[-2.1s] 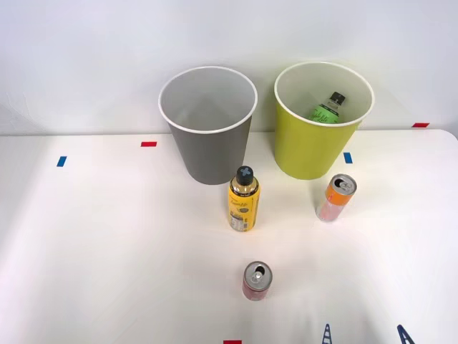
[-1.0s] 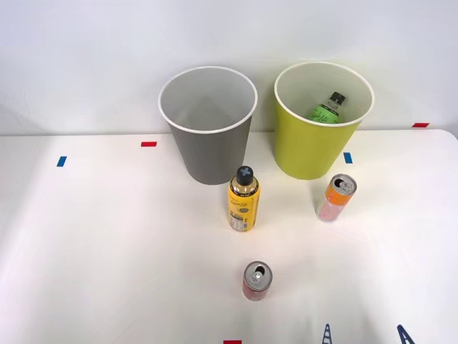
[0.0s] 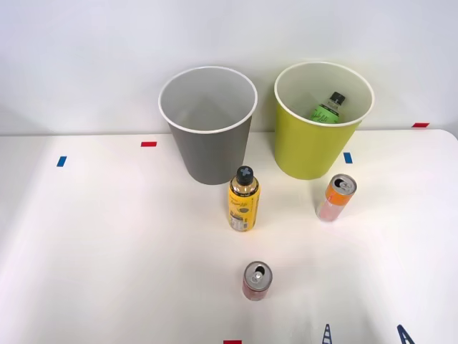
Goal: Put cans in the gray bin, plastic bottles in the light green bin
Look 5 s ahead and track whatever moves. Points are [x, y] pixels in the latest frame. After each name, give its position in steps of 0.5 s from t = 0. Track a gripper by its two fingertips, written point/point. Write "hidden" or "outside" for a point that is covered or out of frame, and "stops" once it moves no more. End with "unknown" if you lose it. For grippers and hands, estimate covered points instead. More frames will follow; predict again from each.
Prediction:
robot's right gripper: [331, 328]/[398, 330] [331, 328]/[398, 330] [331, 328]/[398, 330] [331, 328]/[398, 330] [329, 331]/[394, 332] [338, 304]/[401, 311] [336, 275]/[393, 283] [331, 242]/[384, 245] [329, 214]/[379, 217] [323, 192]/[371, 194] [322, 185]/[369, 186]

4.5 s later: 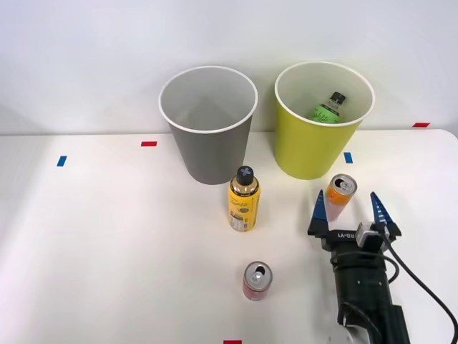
orange and pink can: [336, 198] [336, 198] [336, 198] [337, 198] [341, 199] [344, 201] [344, 179] [321, 137] [284, 81] [248, 37] [218, 38]
robot's right gripper: [323, 193]/[371, 195] [322, 185]/[369, 186] [322, 186]/[369, 186] [325, 184]/[361, 183] [340, 185]/[342, 185] [341, 185]/[342, 185] [344, 164]/[345, 164] [331, 109]/[332, 109] [288, 44]/[289, 44] [241, 8]/[243, 8] [202, 16]/[203, 15]

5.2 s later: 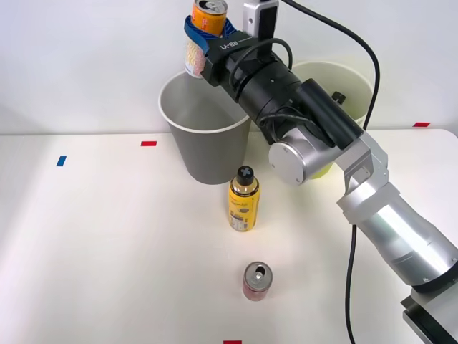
orange and pink can: [205, 38] [206, 126] hidden hidden hidden hidden hidden hidden hidden hidden hidden
robot's right gripper: [196, 15]/[197, 14] [175, 18]/[218, 7] [192, 21]/[242, 4] [257, 70]/[309, 51] [341, 135]/[398, 124] [390, 190]/[449, 195] [390, 228]/[447, 238] [392, 249]/[450, 259] [382, 258]/[438, 269] [357, 290]/[417, 293] [340, 313]/[398, 315]

